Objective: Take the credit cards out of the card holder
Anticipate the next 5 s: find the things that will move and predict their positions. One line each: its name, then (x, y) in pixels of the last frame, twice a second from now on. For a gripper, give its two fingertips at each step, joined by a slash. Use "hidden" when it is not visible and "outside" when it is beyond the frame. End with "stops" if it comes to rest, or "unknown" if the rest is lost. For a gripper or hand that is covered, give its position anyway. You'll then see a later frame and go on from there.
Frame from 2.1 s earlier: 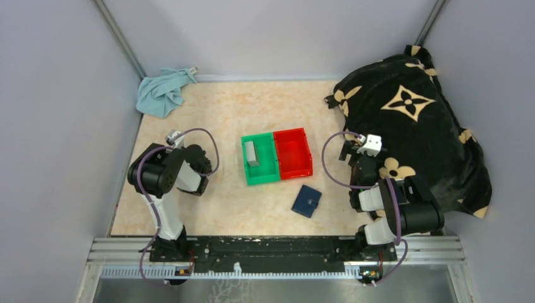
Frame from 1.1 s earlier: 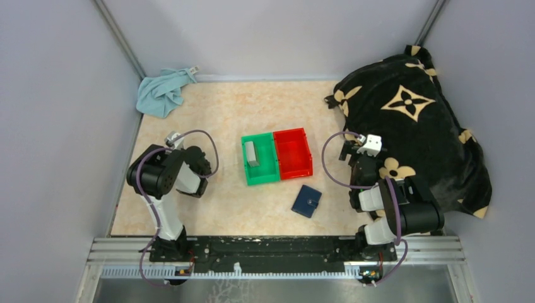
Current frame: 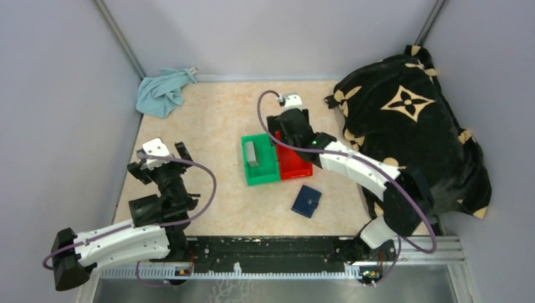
green bin: (261, 159) (261, 159) (261, 159) (261, 159) (261, 159) (261, 159) (260, 154) (261, 146) (260, 141) stops
red bin: (293, 154) (293, 154) (293, 154) (293, 154) (293, 154) (293, 154) (293, 150) (292, 144) stops
grey card stack: (252, 153) (252, 153) (252, 153) (252, 153) (252, 153) (252, 153) (252, 148) (252, 141) (253, 136) stops
robot's right gripper: (273, 133)/(294, 128) (263, 134)/(280, 130) (264, 137)/(278, 134) (267, 137)/(280, 135) (269, 141)/(278, 140) (272, 141)/(276, 140) (272, 137)/(276, 136) (273, 129)/(277, 129) (273, 125)/(277, 125) (271, 127)/(281, 126) (275, 121)/(286, 120)

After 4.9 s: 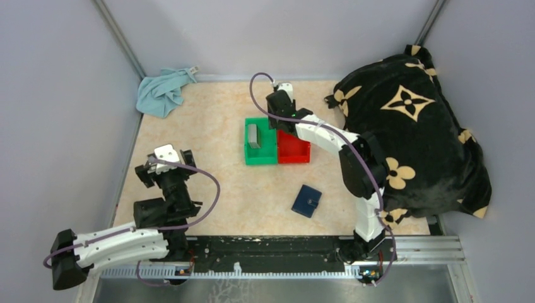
navy blue card holder: (307, 201) (307, 201) (307, 201) (307, 201) (307, 201) (307, 201) (306, 201) (290, 196) (283, 194) stops
robot's left gripper: (151, 160)/(180, 150) (202, 153)/(232, 158) (236, 152)/(265, 164) (169, 80)/(204, 91) (288, 80)/(318, 107) (267, 133)/(272, 136) (270, 188)/(274, 193) (263, 201)/(263, 201) (260, 199)/(260, 199) stops
robot's right gripper: (274, 122)/(285, 121) (302, 127)/(315, 128) (310, 165)/(322, 166) (301, 174)/(321, 173) (298, 169)/(316, 167) (309, 176)/(316, 176) (314, 200)/(317, 201) (295, 196)/(299, 197) (281, 188)/(288, 188) (283, 194)/(292, 192) (287, 193)/(288, 193)

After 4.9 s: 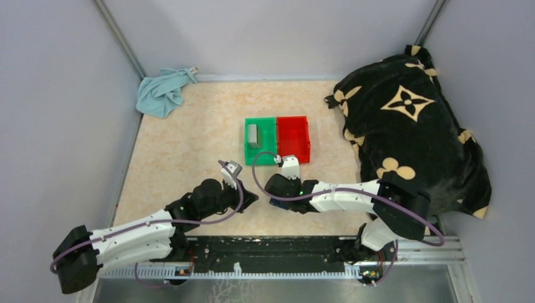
robot's left gripper: (258, 196)/(258, 196) (257, 196)/(257, 196) (260, 200)/(267, 204) (268, 191)/(276, 197) (265, 187)/(273, 193) (266, 190)/(273, 195) (265, 192)/(274, 198) (259, 191)/(274, 198) (262, 198)/(277, 204) (272, 197)/(284, 202) (284, 196)/(285, 197)
robot's right gripper: (286, 193)/(289, 193) (288, 193)/(288, 193) (288, 197)/(288, 197) (286, 185)/(286, 185) (290, 182)/(290, 182) (309, 191)/(309, 191) stops

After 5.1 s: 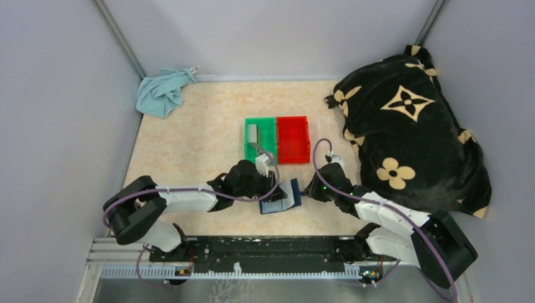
robot's left gripper: (285, 195)/(287, 196) (286, 196)/(295, 200) (288, 195)/(301, 201) (292, 197)/(299, 201) (294, 202)/(303, 209) (293, 203)/(303, 210) (293, 202)/(303, 209) (296, 204)/(306, 211) (292, 199)/(302, 207) (272, 197)/(285, 204) (270, 201)/(285, 206)
robot's right gripper: (305, 190)/(309, 191) (304, 183)/(304, 183) (300, 181)/(300, 181) (300, 179)/(300, 179) (294, 180)/(294, 180) (296, 193)/(296, 193) (295, 189)/(295, 189) (288, 190)/(288, 190) (292, 194)/(292, 194) stops

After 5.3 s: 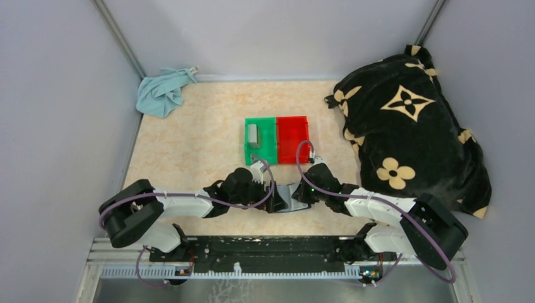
robot's left gripper: (274, 200)/(287, 206) (278, 201)/(291, 206) (282, 200)/(294, 204) (288, 195)/(300, 200) (294, 196)/(306, 200) (302, 198)/(312, 203) (299, 203)/(310, 208) (294, 195)/(305, 202) (275, 199)/(290, 204) (272, 202)/(287, 207) (271, 201)/(287, 205)
robot's right gripper: (292, 196)/(292, 196) (293, 197)/(293, 197) (293, 198)/(293, 198) (294, 198)/(294, 198) (302, 189)/(302, 189) (303, 189)/(303, 189) (298, 190)/(298, 190) (300, 196)/(300, 196) stops

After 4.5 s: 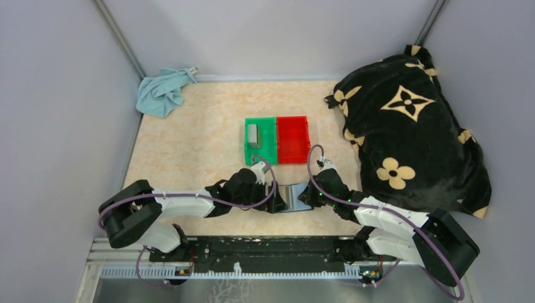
robot's left gripper: (272, 202)/(287, 207) (271, 201)/(287, 205) (272, 199)/(287, 204) (274, 201)/(289, 205) (276, 200)/(291, 205) (276, 198)/(291, 203) (277, 200)/(293, 204) (278, 200)/(293, 204) (285, 198)/(299, 200) stops

